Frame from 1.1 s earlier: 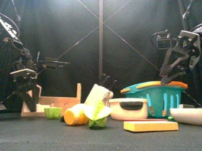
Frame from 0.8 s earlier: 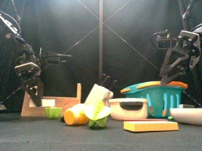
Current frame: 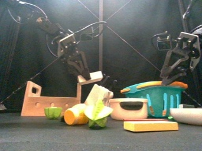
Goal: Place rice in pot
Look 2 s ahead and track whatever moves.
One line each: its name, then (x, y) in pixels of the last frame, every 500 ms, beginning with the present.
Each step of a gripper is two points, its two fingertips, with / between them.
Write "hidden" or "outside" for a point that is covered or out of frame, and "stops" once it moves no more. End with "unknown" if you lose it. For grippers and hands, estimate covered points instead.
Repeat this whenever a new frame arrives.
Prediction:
white rice block: (90, 78) (114, 84) (124, 94) (124, 96) hidden
left gripper: (88, 79)/(88, 78) (112, 86)/(111, 84) (124, 96)/(122, 94) (124, 99)/(122, 96) (124, 102)/(120, 98)

